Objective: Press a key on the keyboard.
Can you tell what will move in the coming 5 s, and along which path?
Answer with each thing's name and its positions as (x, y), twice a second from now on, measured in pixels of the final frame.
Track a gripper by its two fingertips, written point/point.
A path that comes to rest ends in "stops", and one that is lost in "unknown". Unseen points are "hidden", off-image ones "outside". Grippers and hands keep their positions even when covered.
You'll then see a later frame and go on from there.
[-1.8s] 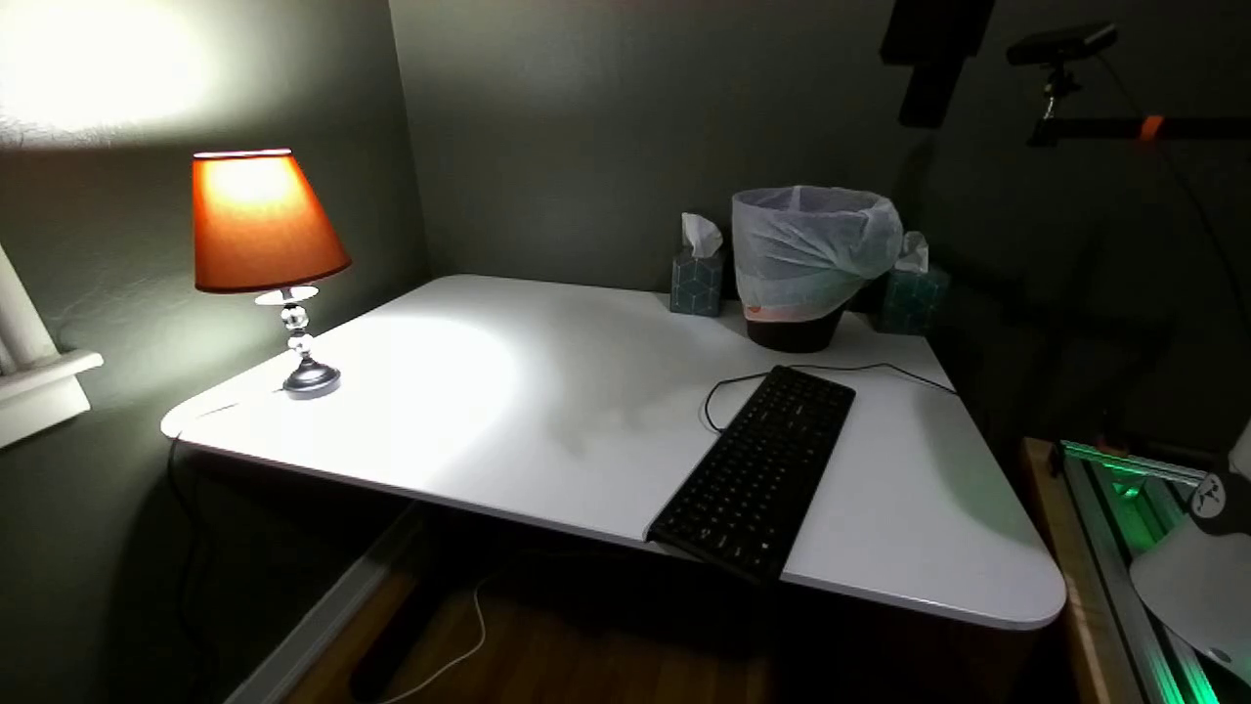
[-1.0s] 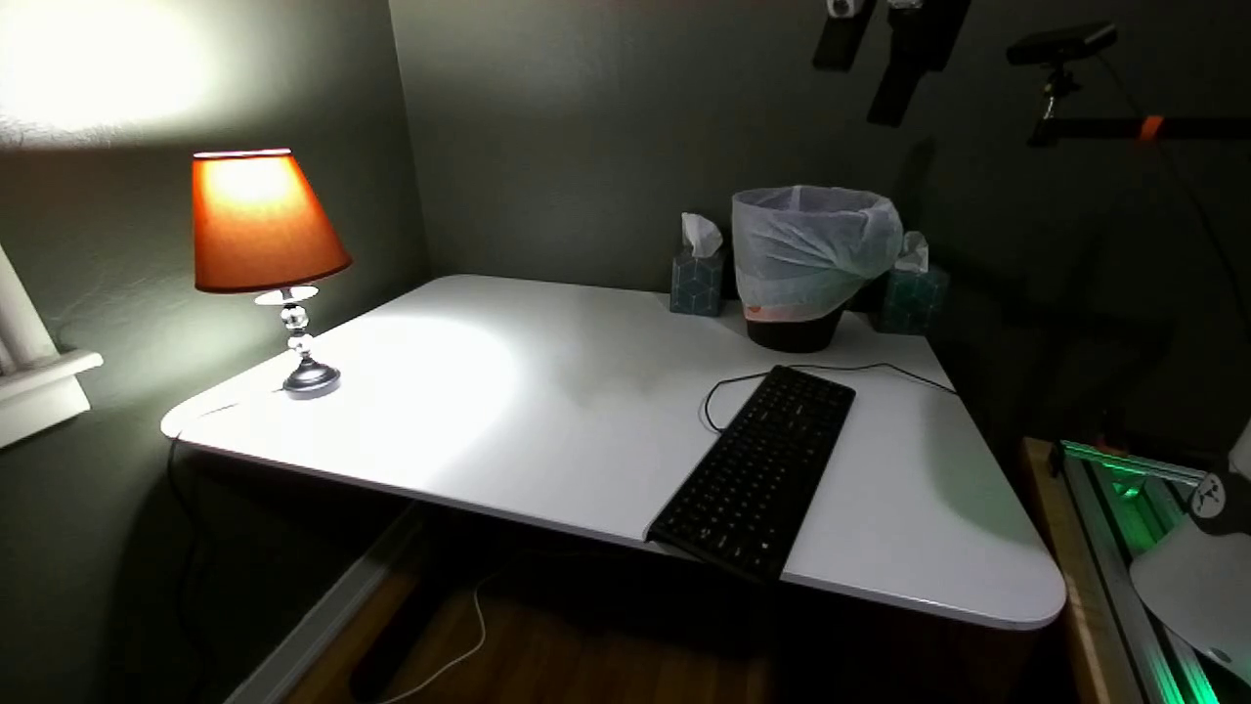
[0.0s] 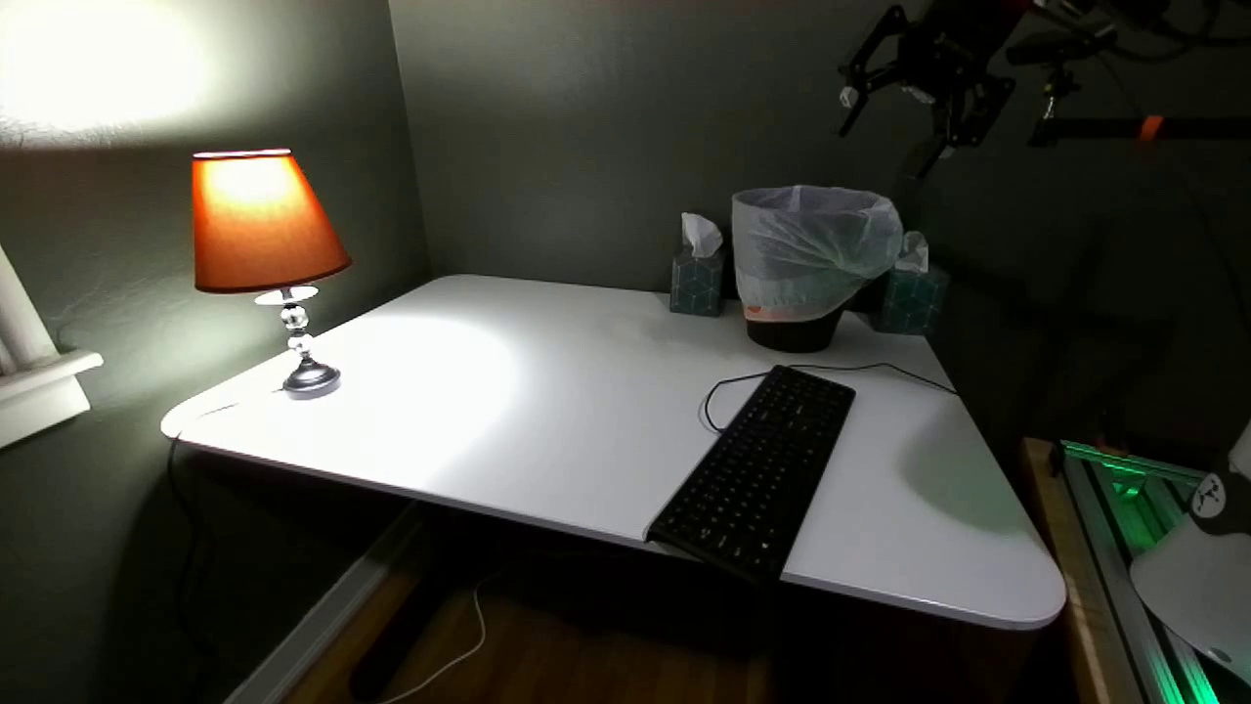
gripper: (910, 179)/(840, 142) (925, 187)/(853, 153) (905, 200)/(837, 168) (887, 253)/(826, 230) (851, 279)/(828, 271) (847, 303)/(846, 303) (847, 311)/(847, 311) (846, 323)/(845, 323) (834, 339)/(833, 339) (827, 348)/(827, 348) (824, 354)/(824, 354)

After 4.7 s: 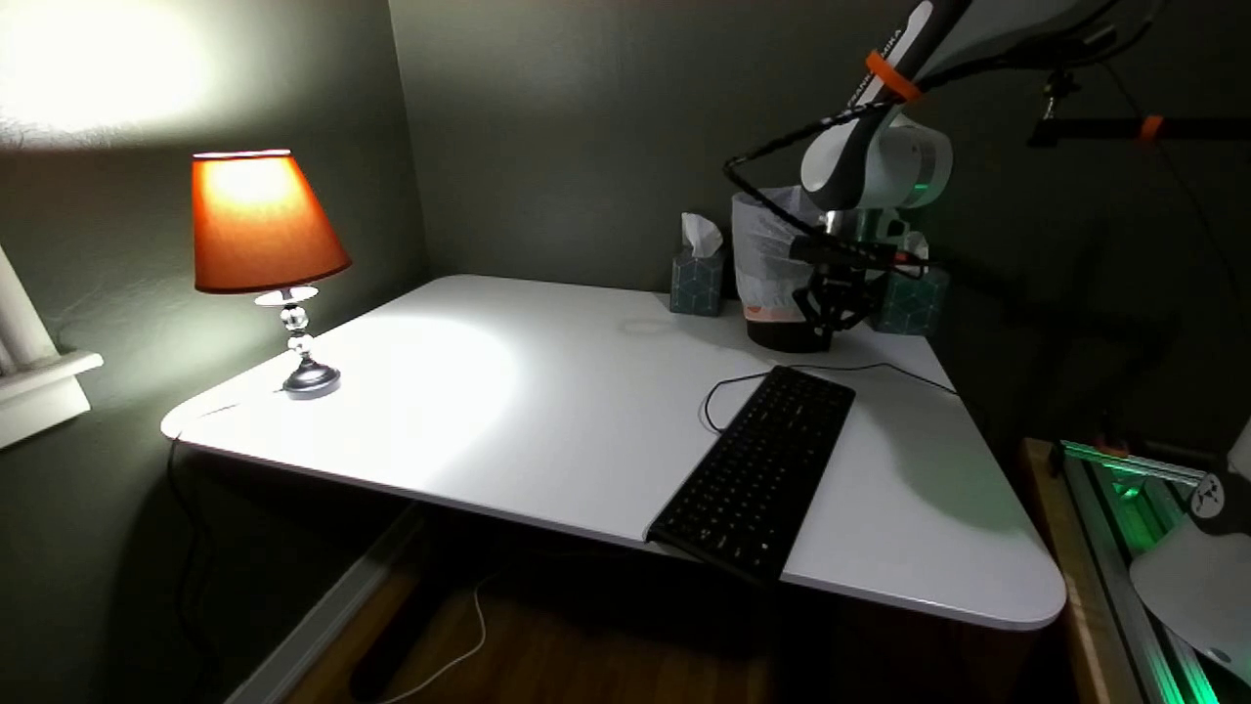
gripper: (826, 350)/(825, 350) (823, 357)/(822, 357) (817, 361)/(816, 361) (808, 363)/(807, 363) (804, 366)/(803, 366) (800, 369)/(799, 369) stops

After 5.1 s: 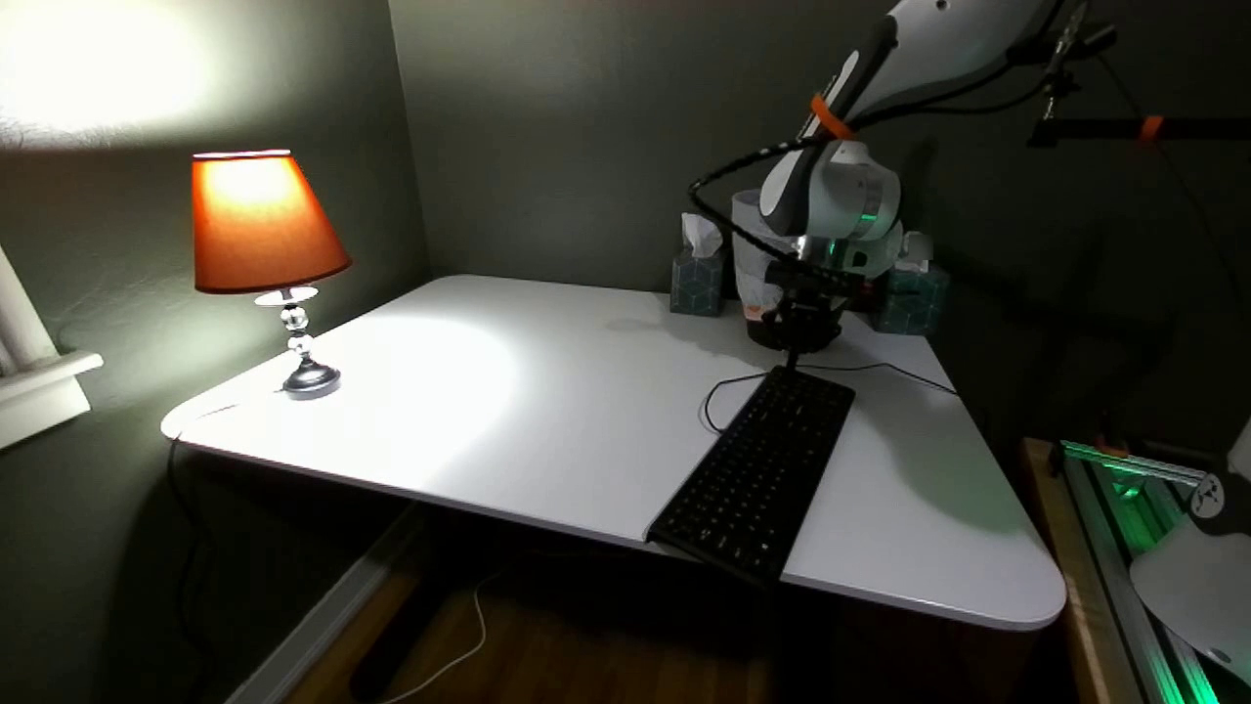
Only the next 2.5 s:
gripper: (791, 371)/(790, 371) (793, 360)/(787, 358) (815, 354)/(779, 345) (840, 348)/(787, 337) (847, 342)/(793, 332) (848, 340)/(794, 330)

